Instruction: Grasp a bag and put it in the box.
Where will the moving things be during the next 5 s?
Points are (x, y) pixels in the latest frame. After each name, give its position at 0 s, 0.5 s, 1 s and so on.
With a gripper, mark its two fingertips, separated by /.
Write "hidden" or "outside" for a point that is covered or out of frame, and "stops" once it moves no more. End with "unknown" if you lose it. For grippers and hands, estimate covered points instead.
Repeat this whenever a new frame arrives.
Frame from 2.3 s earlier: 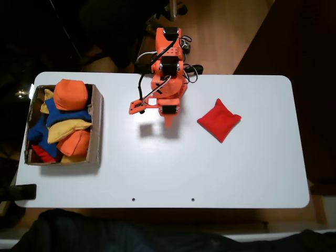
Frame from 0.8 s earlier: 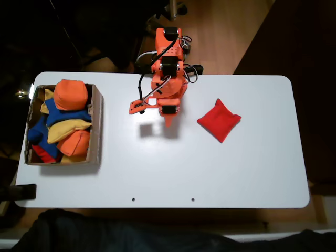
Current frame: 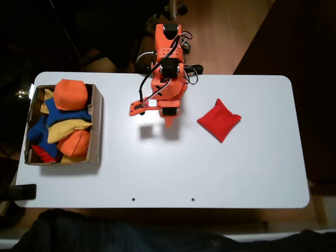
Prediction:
gripper: (169, 127)/(169, 127) (169, 129)/(169, 129) (170, 130)/(170, 130) (171, 132)/(171, 132) (171, 133)/(171, 133) (171, 133)/(171, 133) (172, 139)/(172, 139) (179, 145)/(179, 145) (201, 143)/(201, 143) (217, 138)/(217, 138) (225, 125)/(226, 126)

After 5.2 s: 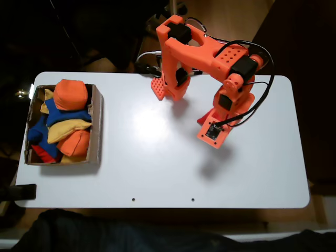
gripper: (224, 120)/(227, 122) (218, 112)/(232, 119) (214, 108)/(234, 117) (213, 108)/(236, 111) (214, 110)/(240, 116) (213, 112)/(235, 122) (210, 114)/(231, 126) (208, 114)/(227, 128) (208, 115)/(224, 128) (207, 116)/(218, 123) (208, 116)/(212, 118)

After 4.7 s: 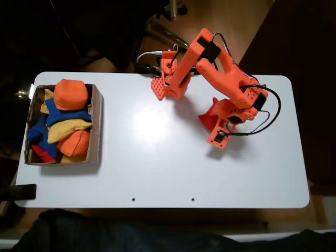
red bean bag: (215, 119) (216, 122) (217, 125) (219, 129) (221, 135) (206, 138) (189, 139) (165, 131) (141, 124) (112, 119) (79, 116)
gripper: (207, 115)/(214, 120) (210, 116)/(214, 118) (214, 120)/(217, 122) (217, 126)/(220, 128) (219, 131)/(223, 133) (214, 135)/(218, 137) (188, 139)/(191, 141) (165, 134)/(167, 137) (143, 127)/(144, 130) (114, 121)/(113, 123) (80, 120)/(78, 123)

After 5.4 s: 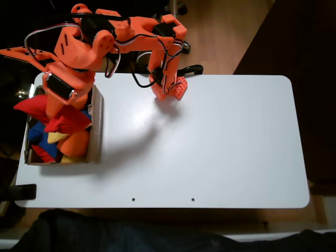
red bean bag: (54, 113) (44, 111) (35, 108) (30, 106) (32, 105) (34, 106) (36, 120) stops
gripper: (58, 117)/(54, 119) (38, 114)/(34, 116) (30, 110)/(25, 112) (33, 108)/(28, 109) (33, 106)/(29, 107) (36, 106)/(31, 108) (34, 106)/(20, 110) (36, 108)/(15, 114) (40, 108)/(10, 115) (48, 108)/(12, 117) (55, 107)/(14, 117)

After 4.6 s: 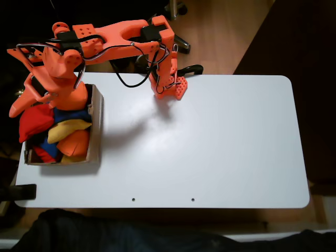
gripper: (50, 109)/(12, 118) (58, 107)/(16, 116) (77, 112)/(41, 126) (94, 110)/(62, 116) (121, 107)/(101, 105) (144, 103)/(134, 93) (161, 101)/(159, 91) (170, 106)/(171, 103) (175, 112)/(175, 112) (178, 124)/(178, 124) (180, 133)/(180, 133)

